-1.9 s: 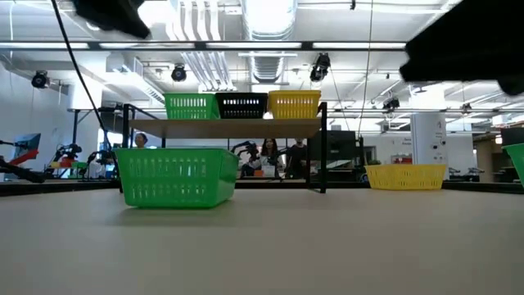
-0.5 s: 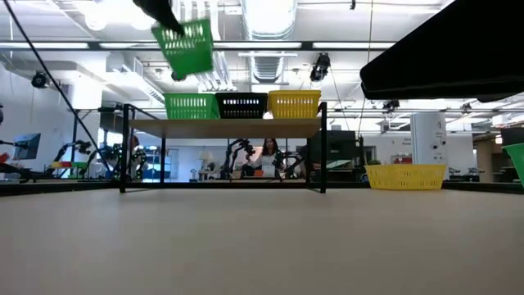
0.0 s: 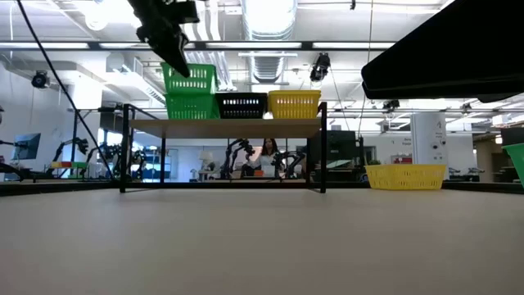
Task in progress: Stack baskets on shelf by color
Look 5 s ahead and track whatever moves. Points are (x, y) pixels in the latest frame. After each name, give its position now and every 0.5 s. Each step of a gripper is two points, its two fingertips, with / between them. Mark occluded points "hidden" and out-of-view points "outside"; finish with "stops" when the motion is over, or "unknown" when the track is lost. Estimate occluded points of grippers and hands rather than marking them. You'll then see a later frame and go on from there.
green plastic basket: (190, 79) (191, 91) (192, 94) (193, 97) (194, 101) (194, 106) stops
green plastic basket: (519, 164) (519, 164) (519, 164) (519, 164) (519, 164) (519, 164) (519, 164) (418, 137) (296, 83) (203, 47) (201, 80)
robot's left gripper: (187, 76)/(187, 76) (190, 71)/(188, 74) (184, 50)/(185, 51) (177, 76)/(177, 76) (173, 26)/(173, 26) (135, 41)/(134, 41) (148, 74)/(148, 74) (149, 49)/(149, 49) (141, 19)/(140, 18) (155, 77)/(155, 77) (161, 89)/(161, 89)
robot's right gripper: (368, 76)/(368, 86) (368, 76)/(368, 87) outside outside outside outside outside (498, 152)/(498, 152) (286, 73)/(286, 73) (208, 10)/(208, 10) (210, 69)/(210, 69)

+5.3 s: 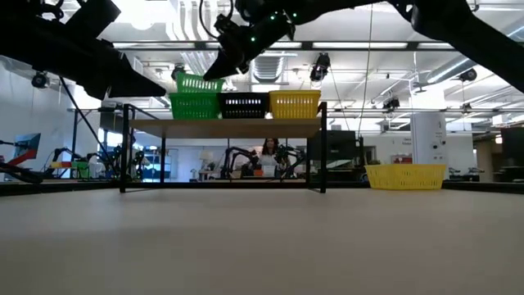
green plastic basket: (200, 88) (194, 102) stops
yellow plastic basket: (405, 177) (405, 177) (405, 177) (405, 177) (405, 177) (401, 166) (370, 118) (323, 92) (295, 80) (295, 91) (295, 102)
robot's left gripper: (161, 89)/(161, 89) (166, 72)/(166, 72) (173, 65)/(173, 65) (188, 96)/(188, 96) (202, 102)/(203, 102) (206, 95)/(206, 95) (206, 96)/(207, 96) (207, 96)/(207, 96) (208, 95)/(209, 95) (208, 96)/(208, 96) (208, 103)/(208, 103)
robot's right gripper: (212, 65)/(213, 66) (228, 38)/(230, 41) (329, 51)/(330, 52) (393, 106)/(398, 105) (377, 149)/(387, 149) (379, 164)/(381, 163) (369, 84)/(369, 84) (310, 21)/(310, 21) (300, 68)/(300, 68) (312, 56)/(313, 57) outside

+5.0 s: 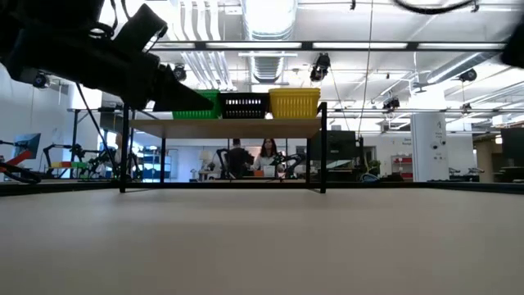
black plastic basket: hidden hidden (418, 179) (208, 178) (200, 178) (201, 178) (202, 128) (215, 78) (234, 62) (242, 81) (244, 87)
robot's left gripper: (208, 103)/(208, 103) (210, 118)/(210, 118) (203, 112)/(203, 112) (165, 47)/(165, 47) (208, 92)/(208, 91) (238, 171)/(247, 170) (219, 169)/(219, 169) outside (227, 62)/(227, 62) (237, 75)/(237, 75) (235, 71)/(236, 74)
robot's right gripper: outside outside (341, 141)/(341, 141) (341, 151)/(341, 151) (411, 192)/(411, 192) (427, 169)/(427, 169) (515, 63)/(515, 63) (496, 84)/(496, 84) (449, 47)/(449, 47) stops

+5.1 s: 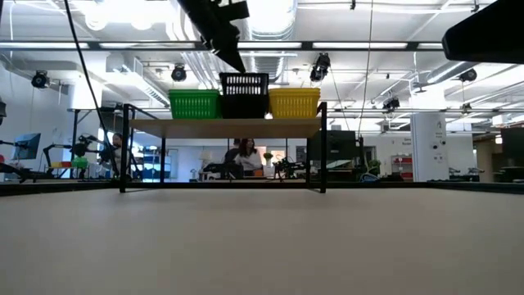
black plastic basket: (244, 88) (244, 102) stops
robot's left gripper: (237, 69)/(239, 71) (235, 52)/(237, 51) (197, 52)/(197, 51) (167, 97)/(167, 96) (173, 90)/(172, 89) (163, 105)/(163, 105) (160, 90)/(160, 90) (137, 86)/(137, 86) (131, 86)/(131, 86) stops
robot's right gripper: (451, 47)/(451, 47) (480, 82)/(480, 82) (436, 129)/(436, 129) (435, 8)/(435, 8) (458, 36)/(458, 36) (422, 74)/(422, 74) (419, 81)/(419, 81) (416, 86)/(416, 86) (416, 87)/(416, 87) (412, 78)/(412, 78) (417, 89)/(417, 89)

